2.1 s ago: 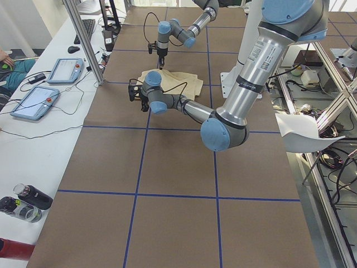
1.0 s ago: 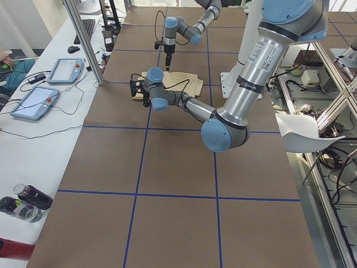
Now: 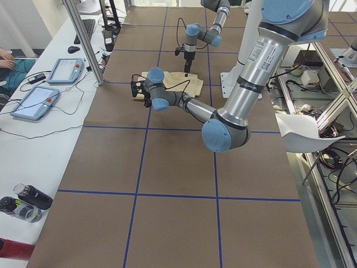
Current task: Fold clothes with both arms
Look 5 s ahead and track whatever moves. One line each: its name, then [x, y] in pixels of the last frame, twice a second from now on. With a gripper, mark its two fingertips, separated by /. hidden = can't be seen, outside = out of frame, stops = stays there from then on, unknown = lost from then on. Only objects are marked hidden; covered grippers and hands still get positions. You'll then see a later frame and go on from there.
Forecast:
robot's left gripper: [145, 105]/[143, 92] [145, 105]/[143, 92] [145, 105]/[143, 92] [146, 106]/[144, 93] [146, 106]/[144, 93] [146, 105]/[144, 92] [146, 105]/[144, 92] [153, 100]/[150, 87] [175, 96]/[171, 83] [189, 98]/[184, 86] [193, 102]/[187, 90]
robot's right gripper: [186, 77]/[188, 72] [186, 76]/[188, 73] [185, 77]/[187, 74] [186, 77]/[186, 75] [186, 75]/[186, 75] [188, 73]/[188, 73] [189, 72]/[189, 72] [188, 72]/[190, 69] [189, 70]/[193, 66] stops

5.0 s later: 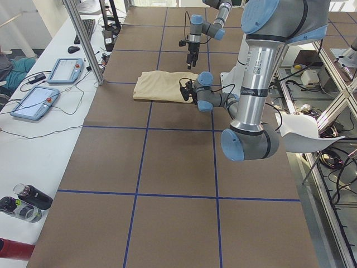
robot's left gripper: [193, 102]/[187, 90] [195, 102]/[190, 90] [195, 102]/[190, 91] [195, 103]/[190, 92] [196, 103]/[191, 93] [194, 98]/[193, 97] [194, 97]/[193, 97] [193, 99]/[192, 95] [194, 102]/[190, 92] [194, 102]/[190, 93] [193, 99]/[191, 96]

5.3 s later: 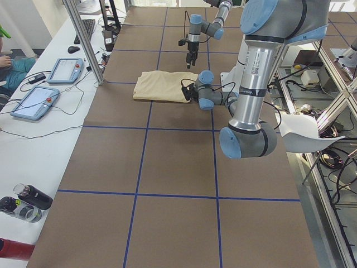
robot's right gripper: [189, 68]/[193, 66] [191, 71]/[195, 68] [193, 76]/[197, 71] [192, 78]/[198, 73] [191, 81]/[198, 76] stops

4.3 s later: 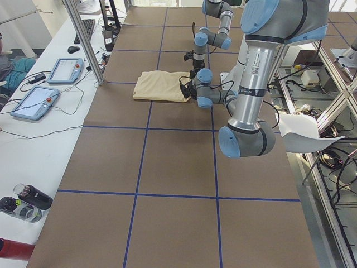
robot's left gripper: [190, 95]/[189, 95] [190, 95]/[189, 95] [190, 95]/[189, 95] [190, 95]/[189, 95] [190, 96]/[189, 95] [190, 95]/[189, 95] [190, 95]/[190, 95] [190, 95]/[190, 95] [190, 94]/[190, 93] [202, 90]/[202, 89] [210, 86]/[210, 85]
robot's right gripper: [193, 82]/[200, 76] [193, 82]/[200, 76] [193, 82]/[200, 76] [194, 82]/[199, 78] [194, 83]/[198, 79] [194, 83]/[198, 79] [195, 83]/[198, 80] [195, 81]/[195, 81] [197, 78]/[197, 78] [203, 74]/[203, 74] [204, 73]/[205, 73]

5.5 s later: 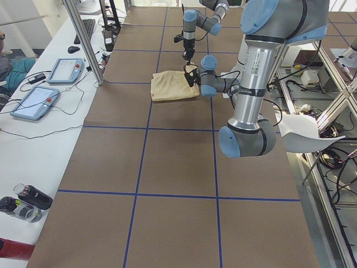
pale yellow garment: [175, 85] [169, 87] [165, 88] stops
robot's left gripper: [196, 83]/[196, 83] [177, 79]/[177, 79] [163, 83]/[163, 83] [156, 84]/[155, 84] [152, 88]/[152, 88] [151, 89]/[150, 89] [151, 90]/[150, 87] [151, 92]/[145, 81] [153, 91]/[148, 78] stops
robot's right gripper: [189, 65]/[189, 65] [179, 63]/[179, 63] [169, 65]/[169, 65] [161, 67]/[161, 67] [158, 70]/[158, 70] [157, 72]/[158, 72] [156, 72]/[157, 71] [151, 69]/[157, 65] [159, 76]/[164, 72] [165, 83]/[166, 79] [162, 86]/[162, 81]

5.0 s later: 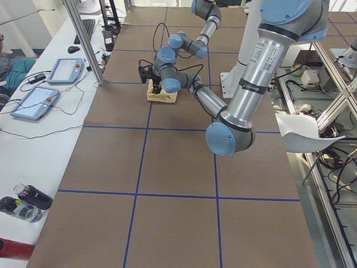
robot's left gripper: [153, 93]/[150, 80] [154, 94]/[150, 81] [153, 95]/[149, 82] [151, 96]/[148, 82] [150, 107]/[149, 92] [146, 121]/[145, 106] [147, 134]/[147, 119] [145, 151]/[150, 136] [140, 166]/[148, 152] [145, 181]/[154, 165] [154, 205]/[162, 186]
robot's right gripper: [163, 86]/[163, 81] [154, 85]/[154, 80] [144, 80]/[145, 75] [142, 70]/[144, 62] [146, 52]/[148, 45] [154, 37]/[156, 31] [157, 32]/[159, 25] [160, 21]/[160, 15] [163, 13]/[163, 8] [169, 9]/[169, 5] [176, 5]/[176, 2]

